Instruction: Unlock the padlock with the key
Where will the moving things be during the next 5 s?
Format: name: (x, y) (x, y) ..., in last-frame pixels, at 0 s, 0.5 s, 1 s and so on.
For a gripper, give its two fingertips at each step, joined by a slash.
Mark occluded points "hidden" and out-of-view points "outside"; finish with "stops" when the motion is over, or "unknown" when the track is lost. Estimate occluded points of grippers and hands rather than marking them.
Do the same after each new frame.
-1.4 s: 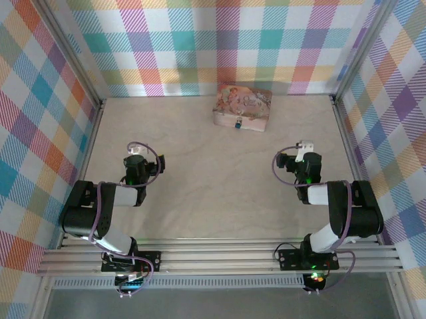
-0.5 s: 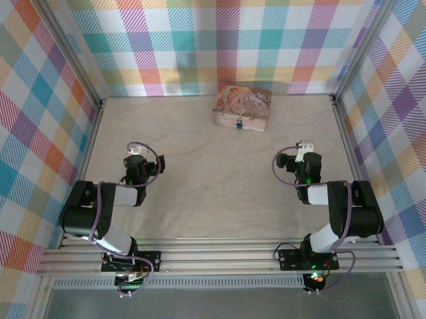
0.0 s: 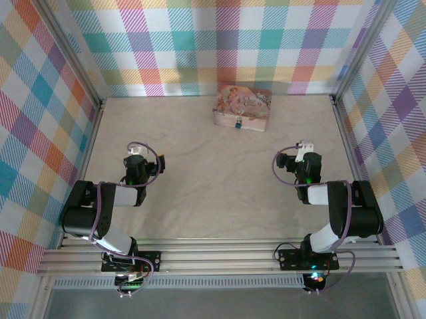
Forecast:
pink illustrated tin box: (242, 108) (242, 108) (242, 108) (242, 109) (241, 116) (239, 123) (226, 148) (223, 156) (221, 150) (221, 138) (222, 139)
small blue padlock: (238, 124) (238, 124) (238, 124) (238, 125) (235, 132) (233, 139) (222, 168) (222, 177) (220, 171) (221, 159) (222, 159)
robot's left gripper: (135, 157)/(158, 155) (131, 150)/(154, 147) (152, 138)/(167, 131) (191, 137)/(205, 132) (193, 143)/(207, 138) (189, 150)/(203, 146) (176, 145)/(190, 140) (195, 151)/(205, 147) (195, 145)/(201, 142) (192, 137)/(201, 132) (175, 136)/(191, 131)
robot's right gripper: (283, 152)/(305, 152) (286, 148)/(308, 150) (279, 126)/(297, 134) (257, 106)/(276, 114) (252, 115)/(270, 121) (249, 129)/(267, 134) (236, 159)/(253, 160) (236, 166)/(253, 168) (235, 157)/(249, 160) (233, 142)/(250, 147) (232, 133)/(251, 137)

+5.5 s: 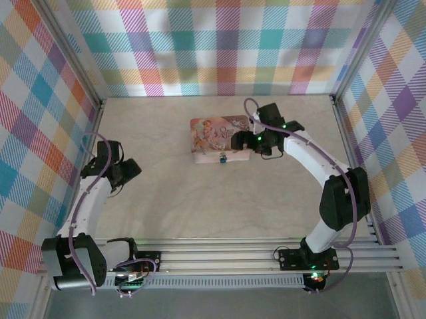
robot's left gripper: (118, 182)/(134, 170) (108, 207)/(116, 195) (95, 211)/(101, 199) (96, 211)/(102, 199) (95, 208)/(101, 199) (100, 202)/(102, 199) (141, 187)/(141, 187) (194, 159)/(194, 159) (213, 162)/(213, 162) (214, 165)/(214, 165) (214, 166)/(214, 166)
robot's right gripper: (233, 146)/(252, 149) (224, 169)/(243, 170) (214, 170)/(233, 170) (212, 172)/(231, 171) (211, 173)/(230, 172) (213, 175)/(232, 174) (222, 180)/(241, 179) (232, 176)/(242, 174) (222, 174)/(231, 167) (211, 176)/(219, 166) (213, 171)/(215, 169)

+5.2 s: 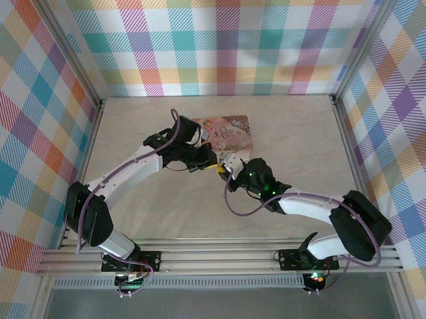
robot's left gripper: (217, 164)/(217, 164) (217, 158)/(223, 157) (213, 154)/(219, 163) (223, 172)/(225, 179) (225, 177)/(225, 177) (217, 173)/(217, 173) (216, 153)/(216, 153) (220, 146)/(220, 146) (218, 145)/(218, 145) (217, 145)/(217, 145) (215, 151)/(215, 150)
robot's right gripper: (219, 167)/(219, 167) (221, 172)/(221, 171) (226, 178)/(226, 177) (225, 183)/(225, 183) (225, 183)/(225, 182) (226, 184)/(234, 177) (221, 165)/(229, 167) (225, 149)/(231, 153) (223, 143)/(226, 148) (220, 143)/(221, 144) (221, 147)/(221, 148)

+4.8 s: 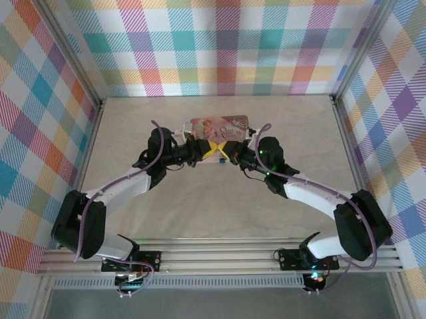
small silver keys on ring: (220, 152) (222, 152) (222, 163) (223, 172) (226, 165) (224, 161) (225, 162) stops
robot's left gripper: (216, 147)/(216, 147) (210, 156)/(215, 153) (209, 162)/(212, 167) (221, 173)/(223, 175) (222, 169)/(222, 169) (224, 164)/(224, 164) (220, 161)/(225, 163) (219, 163)/(224, 166) (222, 167)/(227, 171) (224, 166)/(229, 170) (225, 168)/(225, 168)
robot's right gripper: (221, 146)/(221, 146) (226, 147)/(226, 147) (226, 162)/(226, 162) (225, 168)/(225, 168) (228, 159)/(236, 157) (227, 156)/(229, 157) (227, 158)/(228, 158) (229, 159)/(229, 159) stops

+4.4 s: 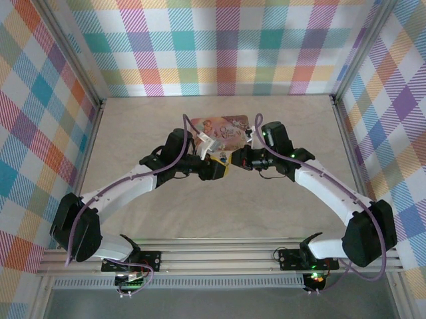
small silver keys on ring: (228, 164) (228, 164) (228, 164) (228, 163) (228, 163) (228, 163) (227, 165) (227, 169) stops
robot's left gripper: (223, 166)/(228, 170) (225, 169)/(225, 169) (225, 167)/(225, 167) (225, 167)/(225, 167) (225, 167)/(225, 167) (225, 167)/(225, 167) (221, 165)/(226, 168) (216, 162)/(220, 164) (223, 164)/(224, 166) stops

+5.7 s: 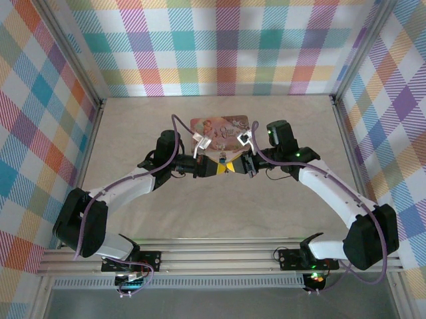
small silver keys on ring: (226, 170) (226, 169) (230, 168) (228, 173) (229, 169) (228, 165) (227, 162) (212, 167) (201, 173) (198, 176) (197, 176)
robot's left gripper: (225, 169)/(225, 169) (224, 168)/(224, 168) (216, 165)/(219, 166) (222, 164)/(224, 165) (227, 165)/(228, 166) (227, 166)/(228, 167) (227, 167)/(227, 167) (210, 169)/(210, 169) (199, 176)/(199, 176) (197, 179)/(197, 179) (195, 180)/(195, 180)
robot's right gripper: (228, 166)/(228, 166) (231, 165)/(231, 165) (234, 164)/(234, 164) (232, 164)/(232, 164) (231, 162)/(231, 162) (231, 161)/(231, 161) (230, 159)/(232, 158) (225, 165)/(234, 165) (218, 165)/(229, 165) (217, 163)/(227, 162) (219, 159)/(227, 159)

